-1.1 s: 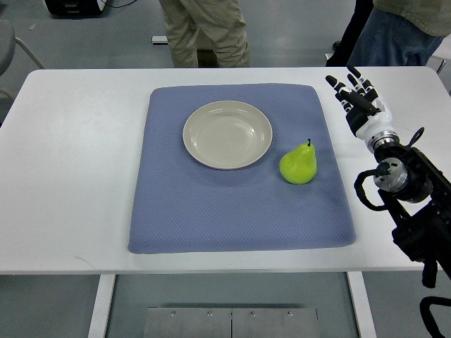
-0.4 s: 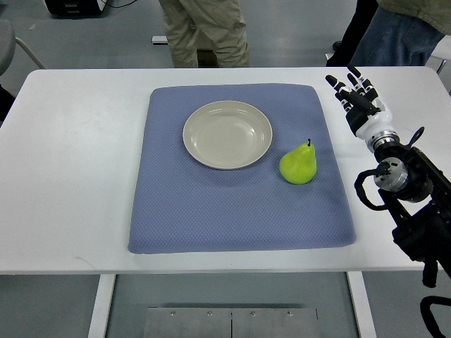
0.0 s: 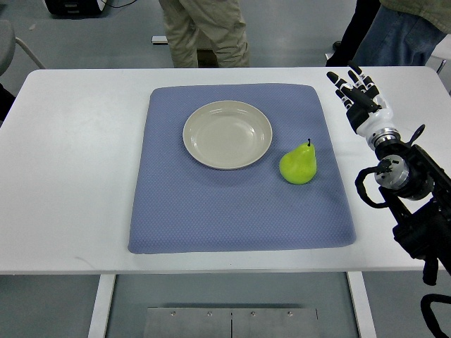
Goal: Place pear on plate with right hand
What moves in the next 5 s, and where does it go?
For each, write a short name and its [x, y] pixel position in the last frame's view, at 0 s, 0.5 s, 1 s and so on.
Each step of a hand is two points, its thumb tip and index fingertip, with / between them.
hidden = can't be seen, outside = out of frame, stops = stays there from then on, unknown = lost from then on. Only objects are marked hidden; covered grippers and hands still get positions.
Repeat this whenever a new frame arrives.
green pear: [299, 165] [299, 165] [299, 165] [299, 165] [299, 165] [299, 165] [299, 165] [299, 164] [301, 161] [301, 145] [277, 120]
right robot hand: [328, 73]/[350, 63] [332, 64]/[356, 54] [341, 67]/[366, 49] [340, 86]/[363, 57] [315, 119]/[331, 79] [298, 148]/[309, 105] [285, 172]/[292, 126] [284, 177]/[293, 133] [286, 181]/[293, 140] [288, 165]/[295, 129] [263, 141]/[272, 104]

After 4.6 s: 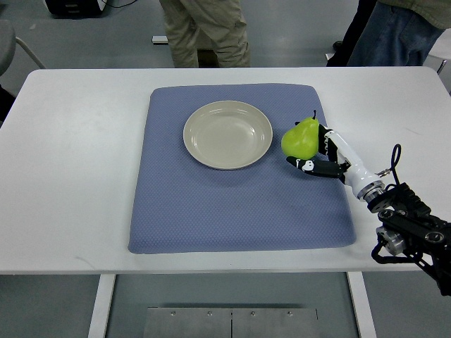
green pear: [301, 139] [271, 115] [241, 91] [222, 86] [225, 107] [236, 124] [247, 142] [247, 141] stops
right robot hand: [288, 159]/[295, 123] [258, 137]/[267, 100] [228, 115]/[239, 76] [208, 110]/[220, 71] [213, 130]/[222, 92] [223, 143]/[231, 106] [225, 151]/[229, 108] [254, 136]/[262, 96] [283, 121]/[296, 85] [312, 106]/[330, 73] [339, 88]/[362, 66]

